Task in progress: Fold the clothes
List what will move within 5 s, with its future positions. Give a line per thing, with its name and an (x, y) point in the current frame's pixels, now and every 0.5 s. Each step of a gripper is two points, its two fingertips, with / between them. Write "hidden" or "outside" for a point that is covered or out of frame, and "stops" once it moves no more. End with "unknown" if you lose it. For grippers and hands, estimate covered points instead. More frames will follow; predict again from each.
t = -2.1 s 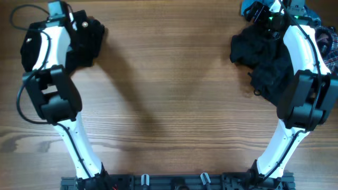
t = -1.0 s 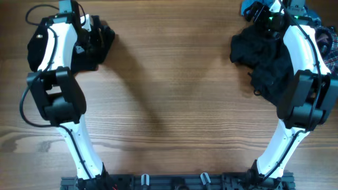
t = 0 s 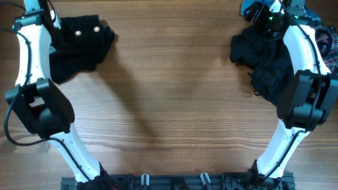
folded black garment with metal buttons: (69, 46) (68, 43) (65, 38) (64, 36) stops
robot's left gripper: (70, 45)/(70, 45) (72, 59)/(72, 59) (70, 52)/(70, 52) (66, 46)/(66, 46) (47, 57)/(67, 44) (37, 47)/(60, 30) (51, 61)/(73, 40) (48, 51)/(72, 35) (55, 20)/(88, 21) (79, 39)/(113, 45) (77, 84)/(109, 87)

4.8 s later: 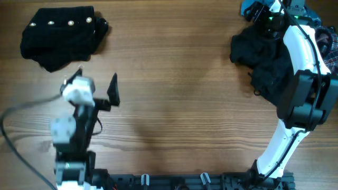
robot's left gripper: (80, 70)/(112, 74) (79, 93)/(110, 94) (85, 100)/(113, 101) stops
robot's right gripper: (245, 12)/(263, 23) (245, 12)/(263, 23) (245, 12)/(263, 23) (245, 12)/(263, 23) (245, 12)/(263, 23) outside/(242, 6) outside (238, 75)/(273, 61) (236, 96)/(267, 87) (232, 101)/(261, 93) (240, 98)/(269, 94)

